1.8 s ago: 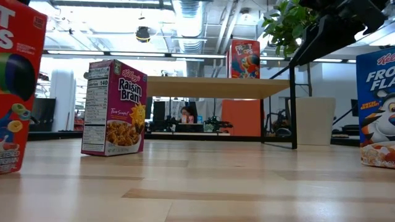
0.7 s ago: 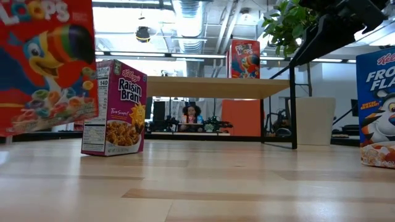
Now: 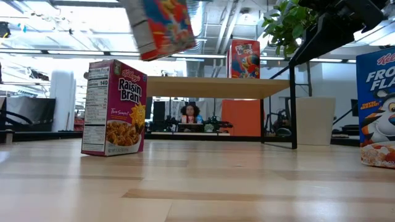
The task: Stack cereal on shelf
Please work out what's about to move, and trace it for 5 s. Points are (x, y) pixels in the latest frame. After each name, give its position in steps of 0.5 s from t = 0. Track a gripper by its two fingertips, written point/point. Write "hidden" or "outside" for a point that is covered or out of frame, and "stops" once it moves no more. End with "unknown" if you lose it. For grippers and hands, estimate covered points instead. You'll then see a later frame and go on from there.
red Froot Loops cereal box: (160, 20) (179, 28) (191, 20) (188, 23) (189, 33) (189, 34) (190, 33) (185, 37) (176, 44) (166, 61) (161, 125)
purple Raisin Bran cereal box: (115, 108) (115, 108) (115, 108) (115, 108) (115, 108) (115, 108) (115, 108) (115, 108) (115, 108) (115, 108) (105, 106)
robot's left gripper: outside (172, 1)/(172, 1) outside (178, 2)/(178, 2) (176, 22)/(176, 22) (178, 14)/(178, 14) (179, 10)/(179, 10) (181, 20)/(181, 20) (181, 20)/(181, 20) (181, 28)/(179, 25) outside
robot's right gripper: (296, 62)/(289, 65) (296, 62)/(289, 65) (290, 66)/(286, 68) (286, 66)/(284, 69) (286, 66)/(284, 69) (286, 66)/(284, 69) (285, 66)/(284, 70) (285, 66)/(284, 69) (286, 66)/(284, 70) (286, 66)/(284, 70) (264, 28)/(260, 35)

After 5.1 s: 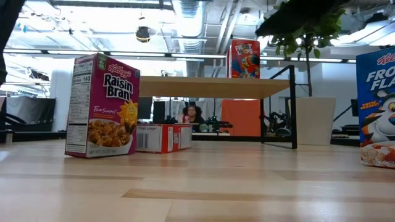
red Froot Loops cereal box: (161, 138) (161, 138) (162, 134) (164, 129) (165, 128) (165, 128) (165, 128) (165, 128) (165, 128) (165, 128) (170, 128)
robot's left gripper: outside outside outside outside outside outside (148, 62)/(161, 58) (169, 65)/(190, 57) (160, 83)/(186, 75) (167, 95)/(193, 87) (162, 111)/(190, 107)
robot's right gripper: (260, 30)/(256, 36) (191, 74)/(195, 72) (174, 107)/(175, 107) (175, 127)/(175, 127) (186, 135)/(186, 134) (229, 65)/(228, 65) (262, 23)/(260, 29) (276, 33)/(273, 38) (285, 30)/(279, 37) (286, 32)/(280, 38) (290, 30)/(284, 35)

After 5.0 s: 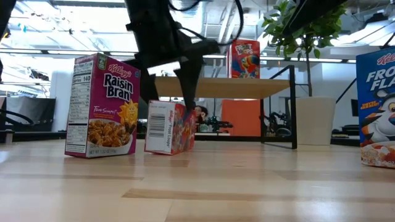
red Froot Loops cereal box: (170, 128) (170, 128) (171, 125) (189, 95) (226, 36) hidden hidden (235, 42) (237, 46) (234, 50) (230, 51)
robot's left gripper: (162, 113)/(190, 109) (163, 115)/(191, 111) (167, 115)/(185, 113) (190, 91)/(203, 86) outside outside outside (225, 21)/(231, 17) (228, 32)/(235, 29) (226, 43)/(233, 41) (220, 49)/(232, 46)
robot's right gripper: (291, 30)/(284, 35) (292, 29)/(286, 34) (291, 29)/(286, 33) (302, 17)/(296, 22) outside outside outside outside stops

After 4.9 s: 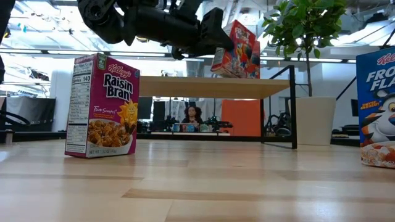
red Froot Loops cereal box: (233, 50) (222, 54) (220, 55) (223, 54) (218, 54) (220, 54) (222, 53) (223, 52) (226, 52) stops
robot's left gripper: (223, 48)/(233, 45) (213, 49)/(228, 49) (211, 44)/(226, 48) (215, 41)/(229, 46) (208, 38)/(222, 45) (210, 46)/(223, 51) (209, 53)/(221, 58) (215, 55)/(224, 57) (219, 58)/(226, 58) (220, 55)/(223, 52) (216, 62)/(219, 60)

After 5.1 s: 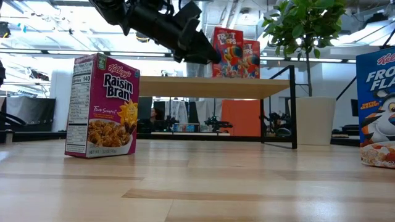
robot's left gripper: (216, 62)/(219, 60) (217, 63)/(220, 60) (214, 65)/(220, 61) (196, 63)/(200, 61) (202, 62)/(203, 62) (203, 65)/(203, 65) (205, 64)/(205, 64) (205, 64)/(205, 64) (208, 59)/(208, 59) (211, 54)/(211, 54) (212, 52)/(212, 52)
robot's right gripper: outside outside outside outside outside (269, 21)/(270, 22) (245, 29)/(245, 29) (242, 50)/(242, 51) (241, 55)/(241, 55) stops

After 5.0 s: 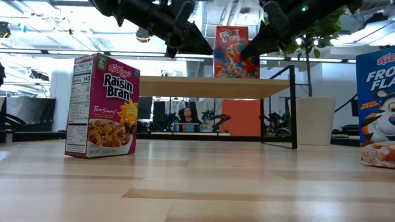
red Froot Loops cereal box: (231, 53) (240, 53) (241, 53) (242, 53) stops
robot's left gripper: (212, 52)/(212, 52) (219, 65)/(219, 65) (220, 63)/(220, 63) (223, 57)/(223, 57) (224, 52)/(224, 52) (225, 49)/(225, 49) (225, 47)/(225, 47) (226, 45)/(226, 45) (226, 41)/(226, 41) stops
robot's right gripper: (241, 56)/(242, 56) (245, 60)/(245, 60) (249, 58)/(250, 58) (254, 51)/(254, 51) (255, 50)/(255, 50) (255, 50)/(256, 50) (258, 48)/(259, 49) (262, 37)/(263, 38) stops

